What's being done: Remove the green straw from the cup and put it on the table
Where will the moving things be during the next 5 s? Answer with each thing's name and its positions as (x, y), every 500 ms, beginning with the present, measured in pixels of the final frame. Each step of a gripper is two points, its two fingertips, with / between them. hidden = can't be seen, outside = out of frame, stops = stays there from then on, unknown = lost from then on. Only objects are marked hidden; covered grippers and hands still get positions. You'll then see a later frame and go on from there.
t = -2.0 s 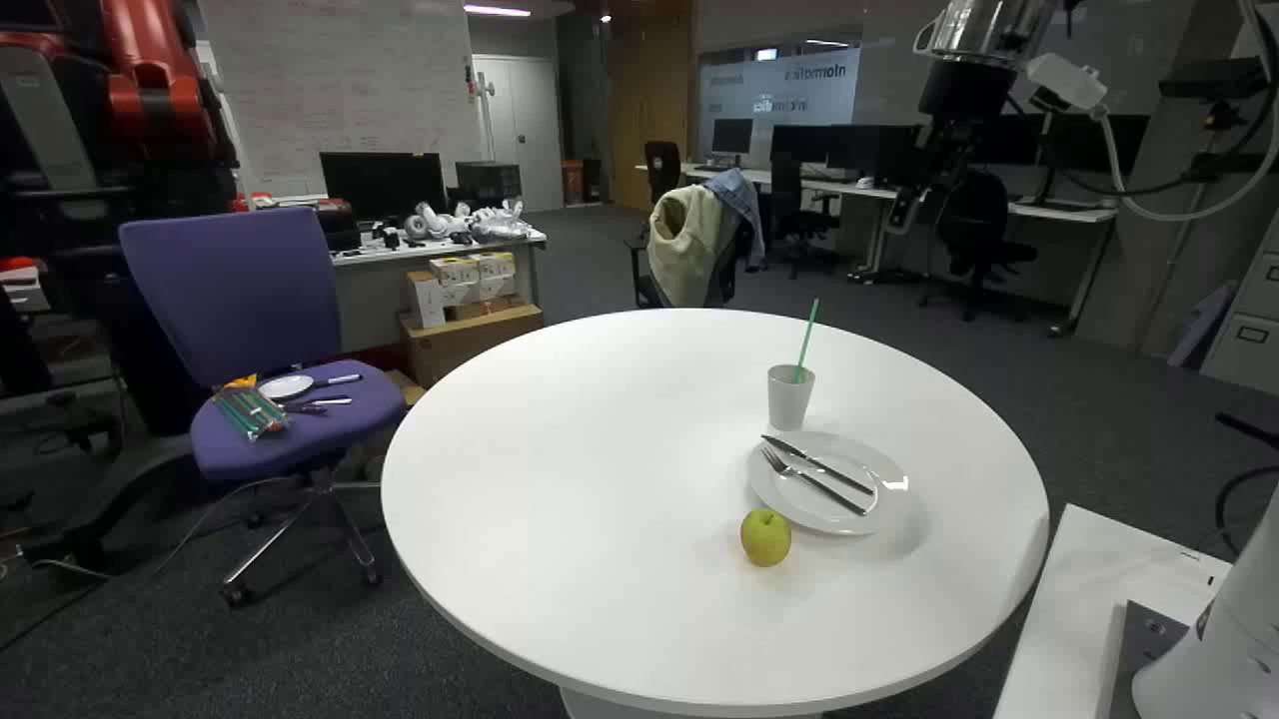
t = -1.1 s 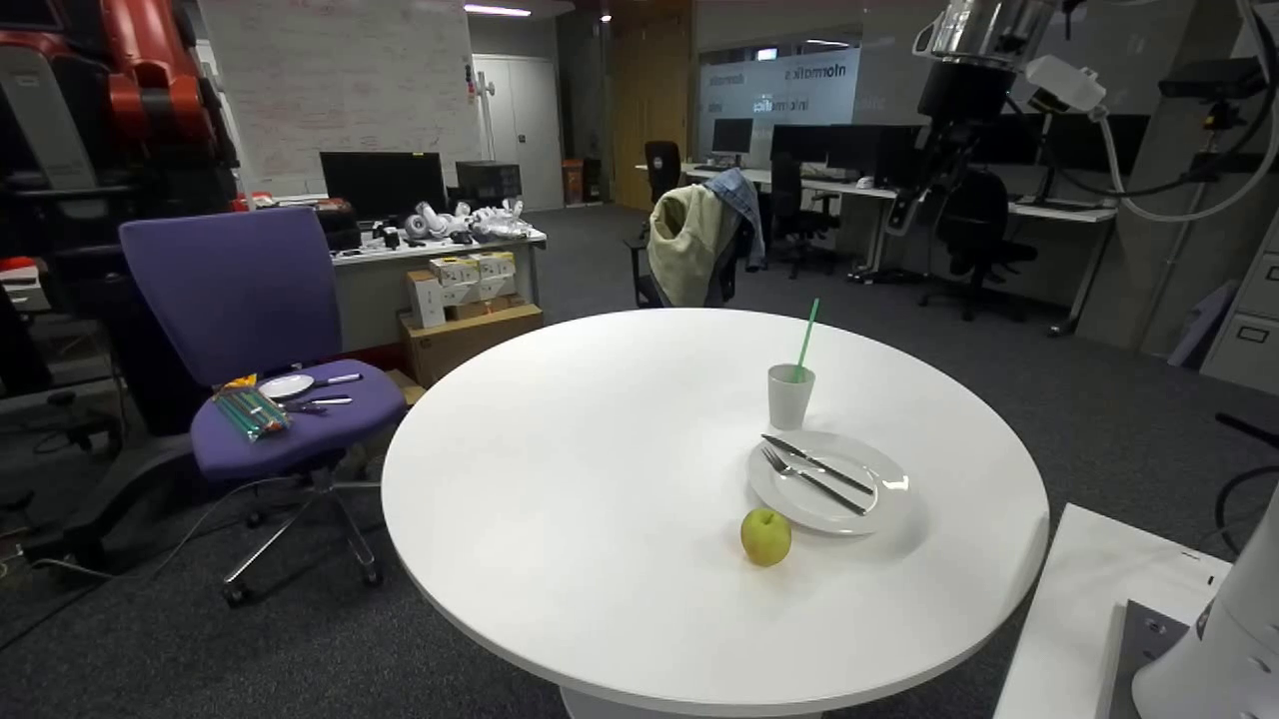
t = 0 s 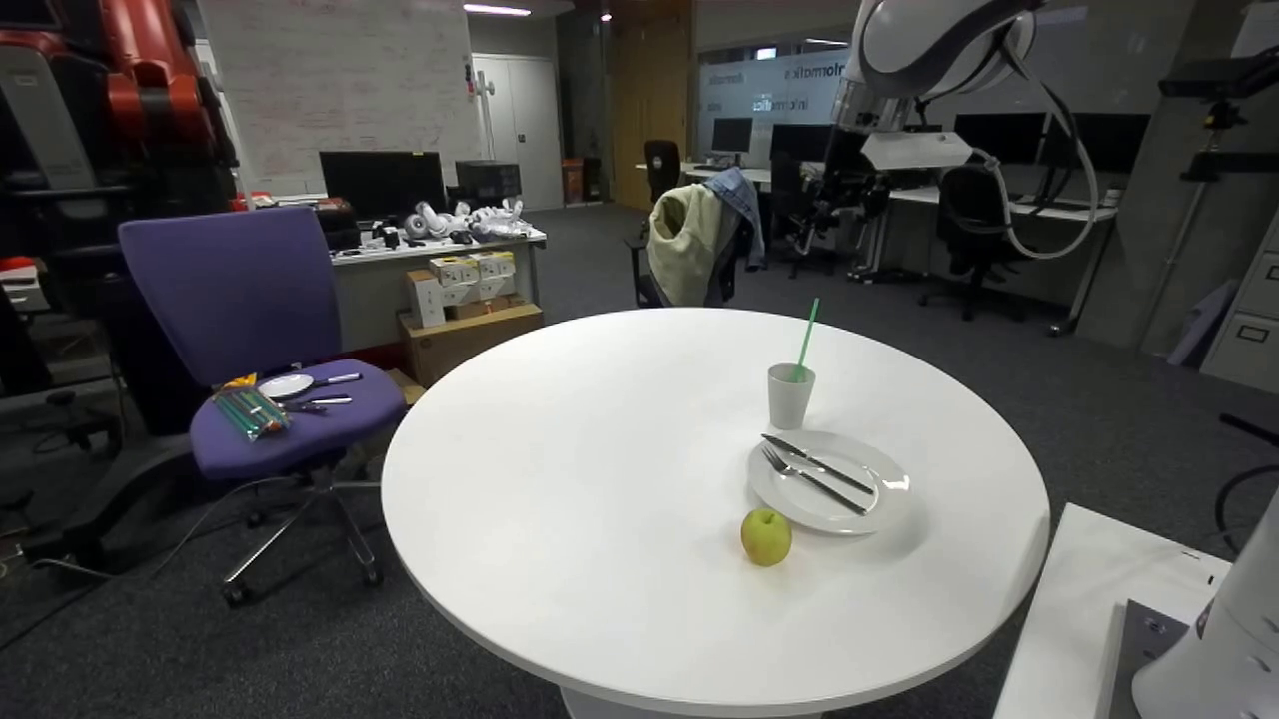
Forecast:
green straw: (801, 359) (801, 359) (801, 359) (801, 359) (801, 359) (801, 359) (801, 359) (801, 359) (797, 346) (801, 308) (862, 279)
gripper: (850, 245)/(803, 251) (850, 242)/(803, 248) (826, 247)/(776, 245) (810, 282)/(762, 277) (812, 292)/(768, 286) (820, 301)/(778, 299) (830, 308)/(790, 309) (830, 312)/(803, 314) (812, 308)/(809, 308) (810, 246)/(810, 246) (865, 220)/(864, 220)

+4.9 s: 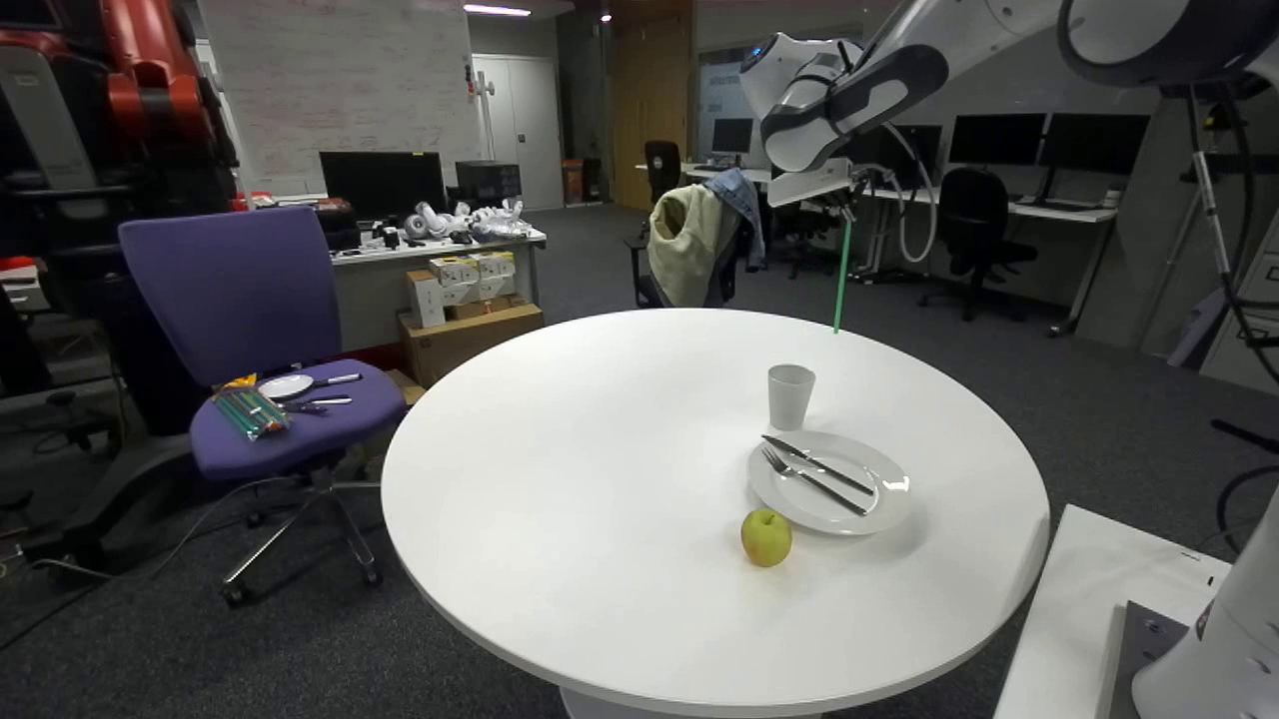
green straw: (843, 274) (915, 294) (932, 325) (872, 346) (848, 348) (844, 336) (877, 326) (876, 328) (855, 367) (868, 386) (880, 396)
gripper: (853, 216)/(853, 216) (903, 242)/(902, 243) (913, 290)/(913, 290) (853, 312)/(853, 313) (833, 318)/(832, 318) (814, 308)/(813, 308) (836, 309)/(835, 309) (835, 310)/(834, 310) (818, 347)/(817, 347) (831, 363)/(831, 363) (847, 371)/(847, 371)

